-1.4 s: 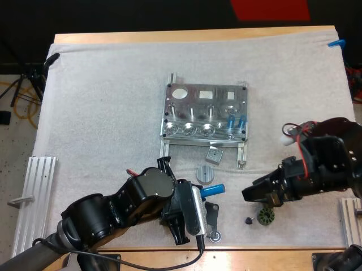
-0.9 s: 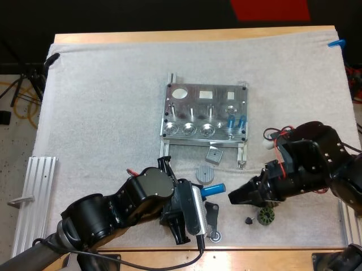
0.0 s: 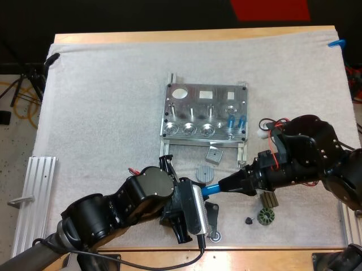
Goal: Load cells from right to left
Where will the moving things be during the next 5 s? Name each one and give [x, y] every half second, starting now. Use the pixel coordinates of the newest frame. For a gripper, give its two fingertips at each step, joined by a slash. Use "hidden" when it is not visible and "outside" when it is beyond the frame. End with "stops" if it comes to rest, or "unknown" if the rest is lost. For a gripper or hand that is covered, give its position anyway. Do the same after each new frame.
blue cylindrical battery cell: [212, 190] [213, 188] [214, 186] [214, 186] [214, 186] [217, 183] [229, 177] [243, 171] [242, 162] [235, 146] [230, 136]
robot's left gripper: [207, 187]/[211, 197] [208, 186]/[212, 196] [211, 184]/[215, 195] [214, 182]/[218, 192] [214, 182]/[218, 192] [211, 176]/[222, 202] [207, 173]/[223, 202] [180, 163]/[208, 176] [173, 167]/[201, 177] [171, 167]/[199, 177] [157, 169]/[186, 179]
robot's right gripper: [221, 185]/[229, 174] [221, 185]/[229, 174] [220, 184]/[229, 173] [220, 184]/[229, 173] [223, 181]/[227, 176] [224, 179]/[227, 174] [234, 178]/[239, 171] [244, 172]/[248, 164] [247, 169]/[251, 161] [239, 146]/[243, 137] [225, 128]/[228, 119]

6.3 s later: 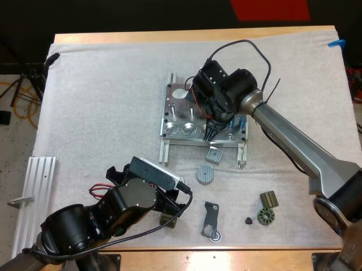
robot's right gripper: [215, 119]/[216, 111] [216, 122]/[217, 114] [218, 121]/[219, 113] [218, 123]/[219, 115] [217, 122]/[218, 114] [218, 121]/[220, 113] [218, 122]/[220, 107] [214, 113]/[218, 97] [220, 115]/[224, 99] [217, 111]/[221, 95] [221, 114]/[224, 99]

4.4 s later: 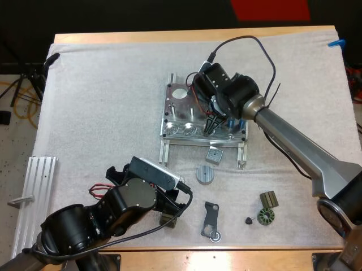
robot's left gripper: [154, 167]/[183, 177] [154, 167]/[183, 177] [154, 166]/[183, 178] [153, 162]/[182, 176] [135, 147]/[166, 160] [117, 126]/[149, 138] [119, 120]/[149, 138] [75, 140]/[112, 155] [36, 197]/[74, 207] [42, 215]/[77, 225] [83, 200]/[113, 212]
robot's right gripper: [217, 111]/[221, 95] [221, 114]/[224, 99] [224, 112]/[229, 96] [240, 129]/[249, 115] [276, 105]/[291, 93] [304, 103]/[324, 90] [336, 157]/[359, 148] outside outside [360, 223]/outside [328, 200]/[348, 191]

